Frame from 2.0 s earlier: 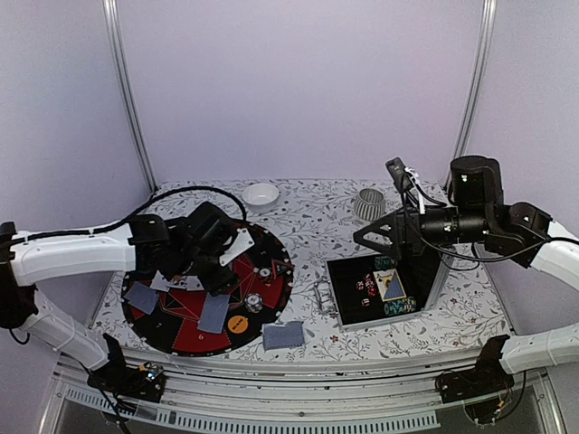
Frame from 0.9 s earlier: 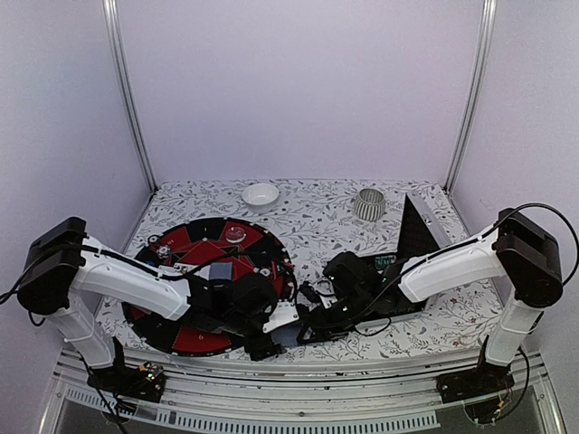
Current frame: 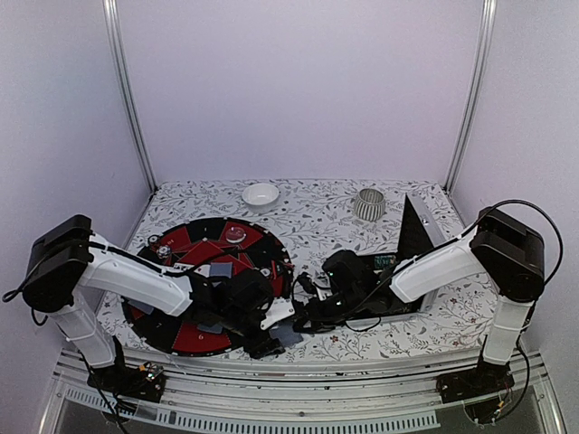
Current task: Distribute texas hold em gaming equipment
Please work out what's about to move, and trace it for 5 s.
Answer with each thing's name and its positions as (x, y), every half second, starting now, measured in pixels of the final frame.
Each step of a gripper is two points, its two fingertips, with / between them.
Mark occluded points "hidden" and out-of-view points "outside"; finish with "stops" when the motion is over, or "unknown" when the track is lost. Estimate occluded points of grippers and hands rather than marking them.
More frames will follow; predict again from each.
blue-backed card deck: (283, 335) (283, 335) (283, 335) (282, 334) (281, 331) (282, 330) (281, 329) (280, 316) (282, 307) stops
blue-backed playing card: (283, 333) (283, 333) (283, 333) (282, 332) (281, 329) (282, 328) (281, 327) (280, 314) (283, 305) stops
robot's left gripper: (274, 327)/(283, 351) (275, 327)/(283, 350) (272, 318)/(283, 350) (270, 320)/(284, 350) (276, 320)/(287, 346) (277, 322)/(285, 343) (275, 326)/(281, 347) (275, 307)/(282, 330) (275, 297)/(282, 322) stops
robot's right gripper: (295, 329)/(298, 329) (306, 331)/(307, 331) (296, 327)/(309, 325) (295, 324)/(309, 323) (307, 311)/(322, 310) (311, 306)/(325, 305) (305, 301)/(322, 301) (295, 298)/(315, 300) (280, 299)/(301, 299) (292, 299)/(314, 297) (292, 299)/(299, 299)

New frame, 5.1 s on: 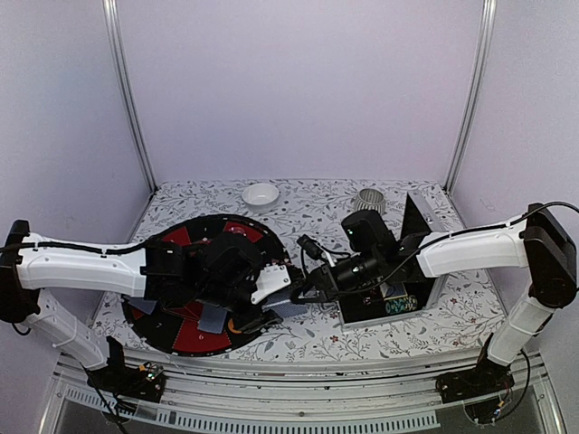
blue-backed card deck: (283, 307) (283, 307) (282, 315) (283, 330) (282, 341) stops
blue-backed playing card: (285, 305) (288, 304) (298, 300) (314, 289) (325, 280) (324, 280) (315, 284) (309, 291) (304, 300) (303, 302) hidden
robot's left gripper: (273, 297)/(280, 321) (273, 299)/(280, 323) (272, 302)/(279, 326) (276, 320)/(282, 343) (281, 325)/(285, 359) (261, 257)/(274, 311) (284, 299)/(285, 321) (279, 291)/(278, 318) (285, 304)/(283, 314) (292, 286)/(292, 286) (235, 257)/(235, 257)
robot's right gripper: (294, 299)/(298, 299) (300, 299)/(300, 299) (306, 297)/(306, 297) (325, 282)/(326, 282) (340, 280)/(340, 280) (340, 260)/(341, 260) (330, 271)/(330, 271) (318, 288)/(318, 288) (314, 291)/(314, 291) (311, 278)/(323, 275) (342, 249)/(365, 245)

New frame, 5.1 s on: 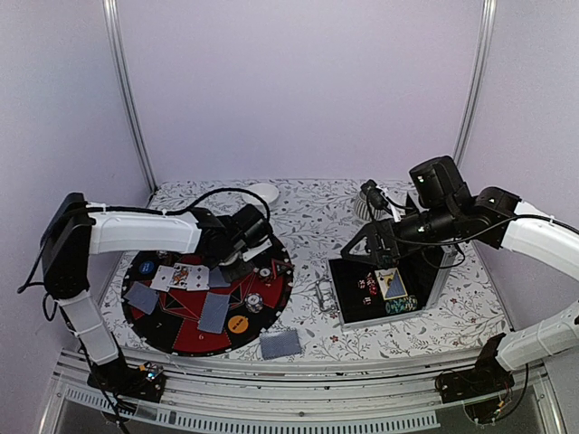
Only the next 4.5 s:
robot's left gripper: (233, 261)/(233, 261) (241, 268)/(241, 268) (240, 279)/(240, 279) (237, 274)/(244, 289) (223, 228)/(247, 252) (144, 219)/(175, 215) (127, 229)/(158, 225) stops
robot's right gripper: (343, 254)/(366, 250) (343, 257)/(366, 252) (343, 257)/(365, 252) (342, 257)/(364, 252) (364, 178)/(387, 178) (465, 161)/(484, 173) (477, 204)/(497, 216) (476, 232)/(499, 244) (448, 232)/(474, 232) (444, 223)/(471, 222)

